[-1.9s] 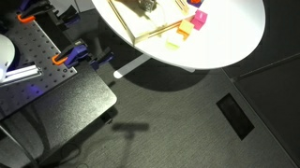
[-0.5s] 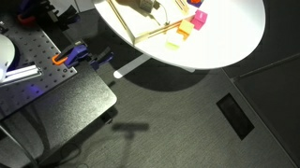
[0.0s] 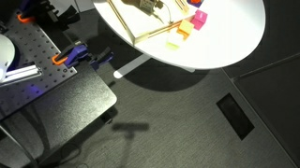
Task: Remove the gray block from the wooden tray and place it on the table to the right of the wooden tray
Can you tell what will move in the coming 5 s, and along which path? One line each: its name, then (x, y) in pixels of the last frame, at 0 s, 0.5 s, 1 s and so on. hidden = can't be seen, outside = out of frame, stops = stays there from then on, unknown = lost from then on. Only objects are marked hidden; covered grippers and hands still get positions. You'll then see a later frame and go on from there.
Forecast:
gray block: (148, 5) (149, 6) (158, 7) (169, 9) (180, 11) (178, 15) (177, 20) (176, 23) stops

